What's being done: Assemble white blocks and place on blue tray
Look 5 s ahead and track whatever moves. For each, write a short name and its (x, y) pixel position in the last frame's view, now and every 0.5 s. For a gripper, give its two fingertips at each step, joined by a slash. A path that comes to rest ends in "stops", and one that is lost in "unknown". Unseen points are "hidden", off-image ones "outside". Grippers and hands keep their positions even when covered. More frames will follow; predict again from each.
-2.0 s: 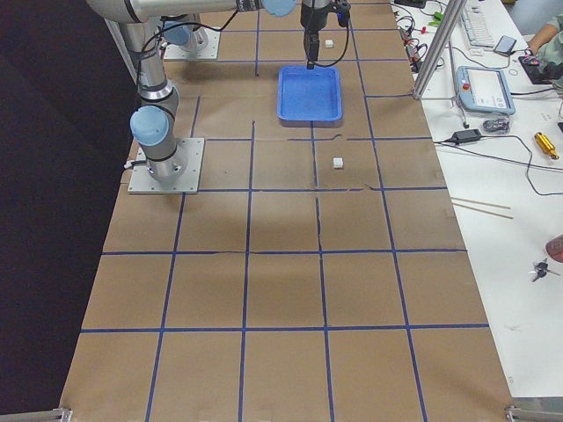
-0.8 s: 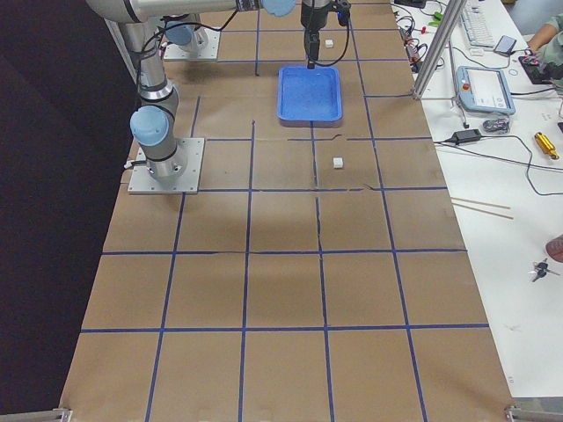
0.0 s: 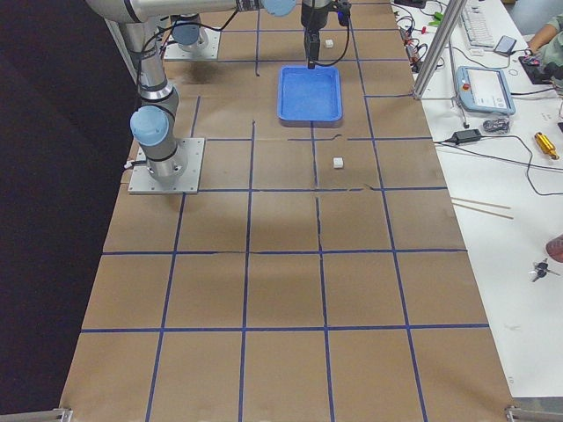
small white block: (329, 43) (329, 43) (329, 43) (329, 43) hidden hidden hidden (311, 76) (307, 82) (304, 88) (303, 91)
robot's left gripper: outside/(310, 4) (337, 14)/(319, 17) (340, 31)/(323, 33) (336, 41)/(319, 42) (333, 45)/(319, 46) (332, 42)/(325, 43) (330, 55)/(323, 55) (315, 76)/(308, 76) (309, 87)/(301, 87) (307, 91)/(300, 91) (308, 91)/(298, 90)
robot's right gripper: (309, 52)/(311, 69) (309, 52)/(311, 69) (309, 52)/(311, 69) (304, 53)/(316, 69) (302, 63)/(327, 71) (314, 90)/(341, 89) (321, 114)/(347, 111) (329, 140)/(354, 137) (335, 151)/(359, 149) (332, 157)/(355, 156) (329, 161)/(351, 159)

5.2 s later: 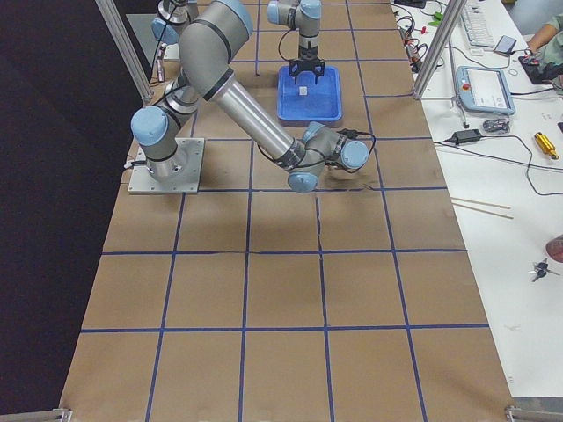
robot's left gripper: (313, 85)/(297, 85) (311, 60)/(290, 60) (304, 27)/(284, 30) (302, 5)/(286, 13) outside/(292, 5) outside stops
robot's right gripper: (328, 162)/(351, 160) (331, 163)/(348, 162) (335, 163)/(344, 162) (338, 157)/(347, 157) (332, 133)/(341, 133) (316, 108)/(325, 107) (309, 99)/(317, 98) (303, 95)/(311, 95) (301, 97)/(309, 97) stops

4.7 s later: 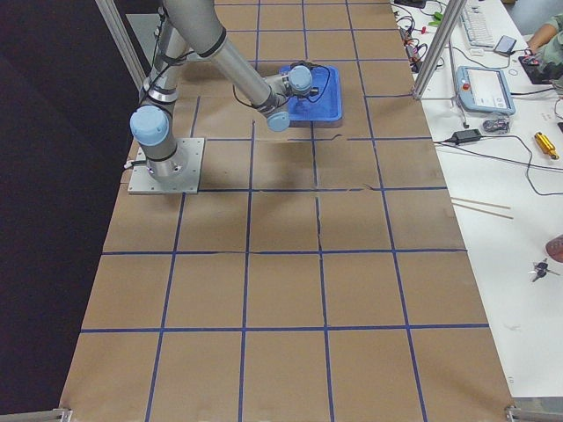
robot's right gripper: (298, 96)/(306, 96) (299, 96)/(306, 97) (299, 96)/(306, 96) (298, 96)/(306, 96) (293, 94)/(311, 95) (297, 93)/(317, 94) (300, 92)/(320, 95) (302, 85)/(320, 96) (305, 81)/(316, 97) (305, 61)/(310, 78) (303, 58)/(306, 75)

